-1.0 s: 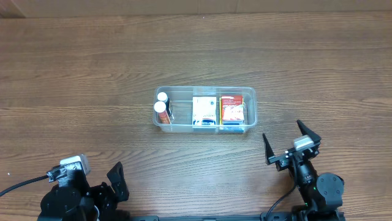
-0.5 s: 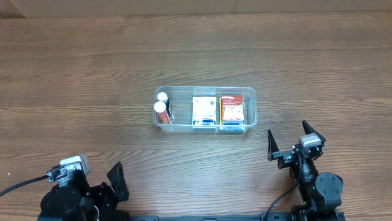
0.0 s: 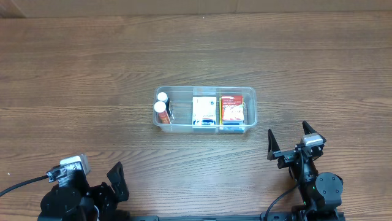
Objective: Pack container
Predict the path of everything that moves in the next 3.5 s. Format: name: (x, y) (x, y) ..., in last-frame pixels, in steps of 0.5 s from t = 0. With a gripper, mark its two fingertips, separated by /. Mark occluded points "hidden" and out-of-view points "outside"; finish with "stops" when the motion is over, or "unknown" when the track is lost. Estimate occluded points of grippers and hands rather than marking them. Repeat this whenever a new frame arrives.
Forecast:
robot's left gripper: (80, 175)/(120, 164) (79, 175)/(119, 163) (90, 147)/(125, 140) (96, 126)/(133, 127) (99, 130)/(135, 131) stops

